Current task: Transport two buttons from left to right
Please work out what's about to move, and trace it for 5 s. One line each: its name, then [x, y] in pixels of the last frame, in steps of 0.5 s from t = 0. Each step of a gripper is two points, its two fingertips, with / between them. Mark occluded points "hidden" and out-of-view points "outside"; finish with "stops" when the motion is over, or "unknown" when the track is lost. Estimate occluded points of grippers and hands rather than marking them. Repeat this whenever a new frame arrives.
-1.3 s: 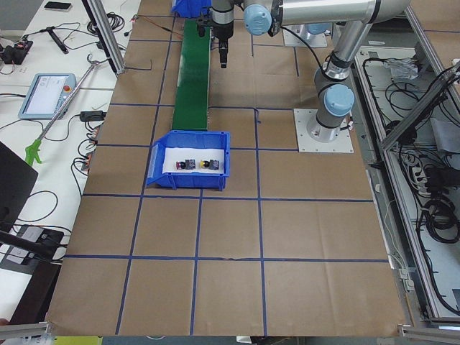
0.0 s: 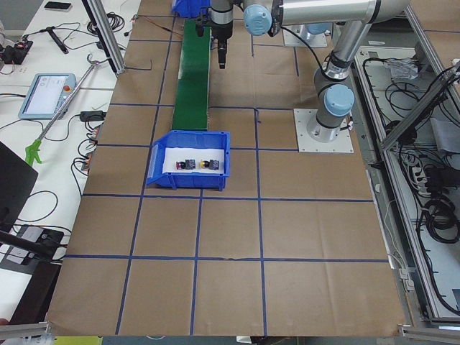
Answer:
yellow push button: [210, 165] [210, 165] [210, 165] [210, 165] [210, 165] [210, 165] [210, 165] [210, 165] [210, 165] [208, 164] [204, 149]
robot's left gripper: [223, 68]/[223, 54] [215, 85]/[217, 69] [219, 119]/[220, 101] [218, 144]/[220, 124] [214, 154]/[217, 136] [212, 163]/[214, 144] [209, 169]/[212, 151] [210, 173]/[212, 155] [210, 172]/[213, 156] [210, 169]/[211, 161] [206, 160]/[207, 152]

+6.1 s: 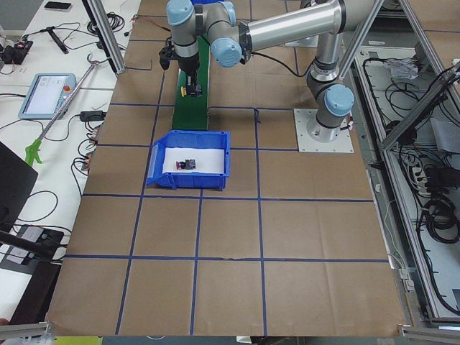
yellow push button: [191, 91] [191, 96] [190, 100] [190, 104] [190, 103] [190, 100] [190, 98] [190, 96] hidden hidden hidden
robot's left gripper: [194, 101]/[195, 94] [196, 95]/[197, 89] [192, 106]/[193, 100] [192, 109]/[194, 103] [188, 106]/[190, 93] [189, 89]/[192, 75] [199, 78]/[201, 63] [195, 91]/[197, 75] [194, 117]/[197, 99] [189, 144]/[193, 124] [183, 151]/[186, 132]

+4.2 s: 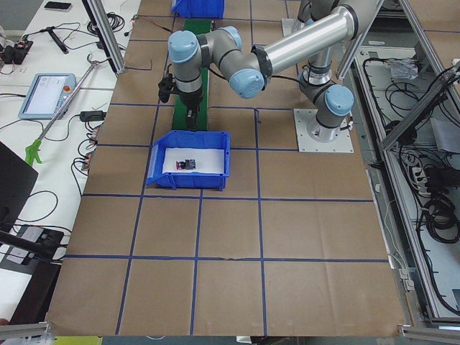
yellow push button: hidden hidden hidden hidden [192, 74] [192, 72] [192, 70] [192, 67] [193, 65] hidden hidden
red push button: [185, 165] [185, 165] [185, 165] [185, 165] [185, 165] [185, 165] [185, 164] [185, 154] [185, 141] [187, 122] [189, 103]
robot's left gripper: [193, 133]/[197, 114] [187, 147]/[190, 127] [179, 157]/[182, 138] [181, 166]/[184, 148] [185, 170]/[187, 152] [185, 172]/[187, 155] [185, 171]/[186, 159] [181, 166]/[182, 158] [185, 146]/[186, 137] [191, 129]/[191, 120] [186, 109]/[186, 102]

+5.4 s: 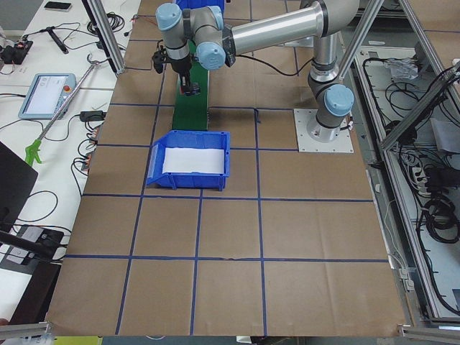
red push button: [190, 89] [190, 96] [190, 104] [191, 107] [191, 109] [191, 108] [191, 105] [192, 101] [192, 97] [192, 94] [192, 92]
robot's left gripper: [189, 96]/[189, 89] [189, 99]/[190, 92] [189, 109]/[190, 103] [190, 114]/[190, 108] [189, 116]/[190, 104] [187, 108]/[189, 93] [199, 93]/[199, 78] [218, 70]/[217, 56] [221, 67]/[220, 53] stops
robot's right gripper: [228, 2]/outside [226, 5]/outside [215, 10]/[216, 0] [204, 16]/[206, 6] [201, 22]/[203, 13] [197, 25]/[199, 17] [195, 29]/[198, 20] [192, 33]/[196, 24] [193, 37]/[196, 28] [194, 41]/[197, 32] [194, 38]/[195, 34]

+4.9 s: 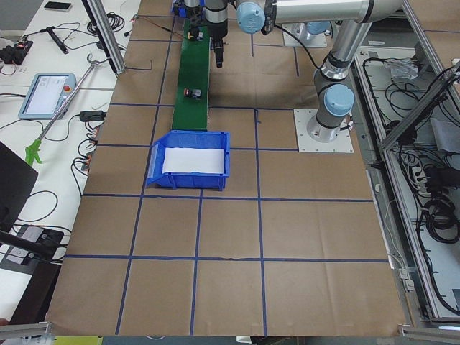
red push button: [192, 93] [192, 89] [193, 86] [193, 82] [194, 79] [194, 76] [194, 73] [194, 70] [194, 67] [195, 64] [195, 62]
robot's right gripper: [194, 39]/[195, 34] [192, 13]/[192, 9] outside outside outside [207, 2]/outside [205, 2]/outside outside outside outside [201, 0]/outside

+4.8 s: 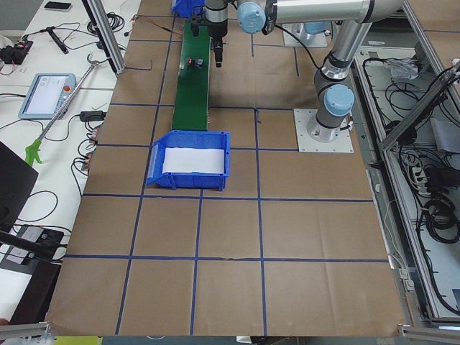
red push button: [195, 63] [195, 60] [195, 58] [195, 56] [196, 53] [196, 50] [196, 47] [196, 44] [197, 41] [197, 38] [196, 32]
robot's right gripper: outside [201, 3]/outside [200, 5]/outside [199, 7]/outside [198, 7]/outside [197, 13]/[200, 2] [194, 26]/[197, 16] [193, 33]/[197, 25] [194, 39]/[198, 31] [198, 42]/[202, 34] [199, 40]/[201, 34]

